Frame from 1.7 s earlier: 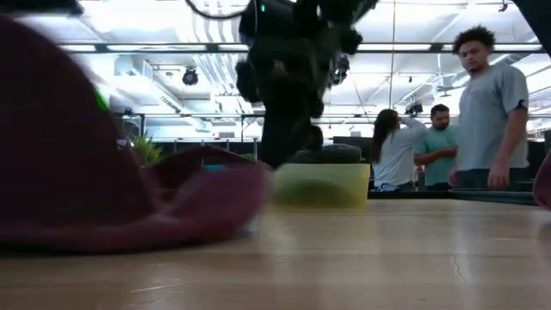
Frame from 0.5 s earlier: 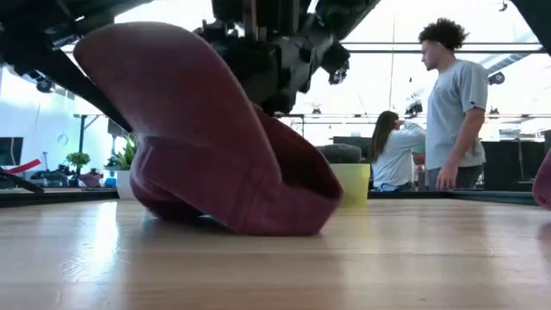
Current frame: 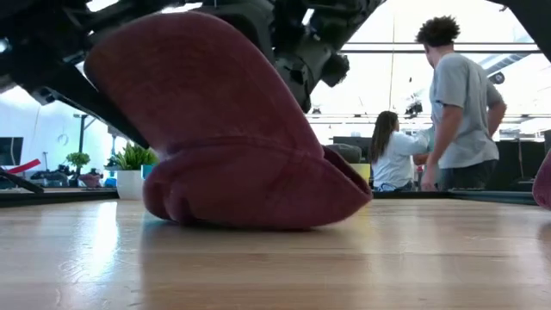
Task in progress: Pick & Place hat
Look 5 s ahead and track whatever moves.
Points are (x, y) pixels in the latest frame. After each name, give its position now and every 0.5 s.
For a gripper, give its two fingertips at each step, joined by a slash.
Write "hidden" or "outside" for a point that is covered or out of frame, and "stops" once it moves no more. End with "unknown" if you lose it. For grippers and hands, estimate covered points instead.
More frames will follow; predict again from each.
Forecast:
maroon baseball cap: (224, 129) (227, 128) (230, 126) (226, 133) (225, 131) (226, 119) (223, 101) (218, 83) (213, 92) (206, 145) (205, 164)
robot's left gripper: (157, 137)/(155, 138) (161, 138)/(160, 139) (167, 133)/(166, 134) (161, 138)/(159, 139) (148, 135)/(146, 137) (163, 114)/(161, 117) (171, 84)/(170, 85) (192, 76)/(193, 77) (198, 60)/(199, 59) (203, 117)/(204, 116) (217, 147)/(218, 146)
robot's right gripper: (183, 194)/(197, 213) (212, 109)/(214, 128) (269, 134)/(269, 140) (313, 220)/(310, 225) (278, 125)/(279, 136) (247, 203)/(252, 211) (250, 82)/(254, 92) (311, 61)/(317, 68) (339, 76)/(345, 83) stops

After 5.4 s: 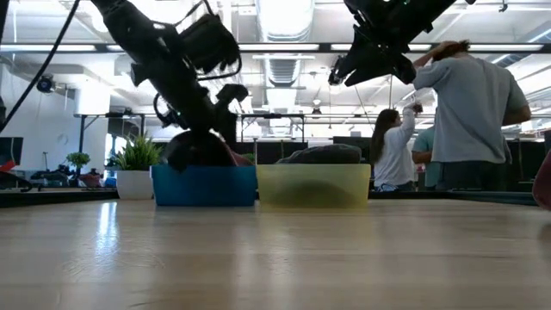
maroon baseball cap: (204, 165) (205, 158) (205, 167) (205, 175) (203, 182) (201, 184) (204, 185) (209, 186) stops
robot's left gripper: (228, 157)/(233, 150) (221, 124)/(228, 116) (207, 121)/(217, 112) (178, 108)/(186, 101) (168, 137)/(177, 133) (183, 171)/(192, 168) (203, 183)/(211, 180) (233, 70)/(239, 64) (243, 55)/(249, 46) (239, 45)/(245, 35) (220, 28)/(225, 18)
robot's right gripper: (339, 79)/(345, 85) (339, 79)/(345, 85) (339, 79)/(345, 85) (340, 82)/(346, 89) (340, 81)/(346, 88) (341, 83)/(347, 89) (350, 94)/(356, 100) (461, 112)/(465, 119) outside outside outside

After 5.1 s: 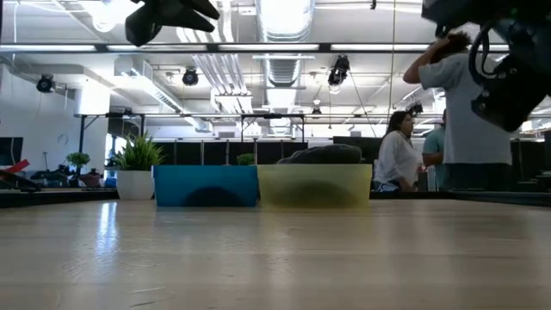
maroon baseball cap: (209, 186) (209, 186) (209, 186) (209, 186) (206, 187) (203, 187) (202, 187) (200, 187) stops
maroon baseball cap: hidden (349, 73) (209, 71) (190, 124) (200, 153) (216, 164) (222, 166) (219, 167) (216, 162) (219, 167) (215, 168)
robot's left gripper: (214, 28)/(219, 18) (192, 4)/outside outside outside outside outside outside outside stops
robot's right gripper: outside outside (240, 20)/(240, 20) (217, 85)/(217, 86) (226, 120)/(226, 120) (245, 163)/(248, 166) (253, 153)/(258, 154) (238, 147)/(243, 149) (238, 130)/(243, 133) (261, 154)/(264, 155) (236, 160)/(239, 160)

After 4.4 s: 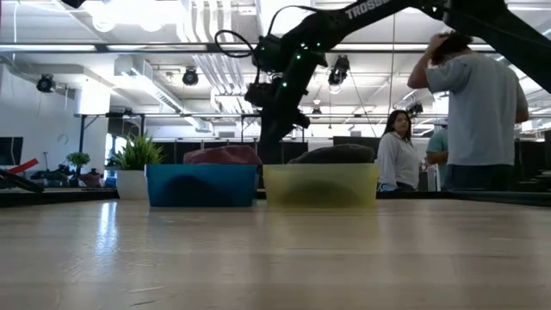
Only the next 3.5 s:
maroon baseball cap: (220, 167) (216, 168) (211, 169) (207, 171) stops
robot's left gripper: outside outside outside outside outside (150, 32)/(145, 20) (144, 56)/(140, 46) (144, 92)/(141, 82)
robot's right gripper: (262, 148)/(266, 149) (241, 159)/(244, 160) (241, 168)/(245, 168) (242, 77)/(246, 81) (282, 29)/(284, 37) (348, 62)/(350, 72) (390, 48)/(385, 62) (406, 77)/(402, 89)

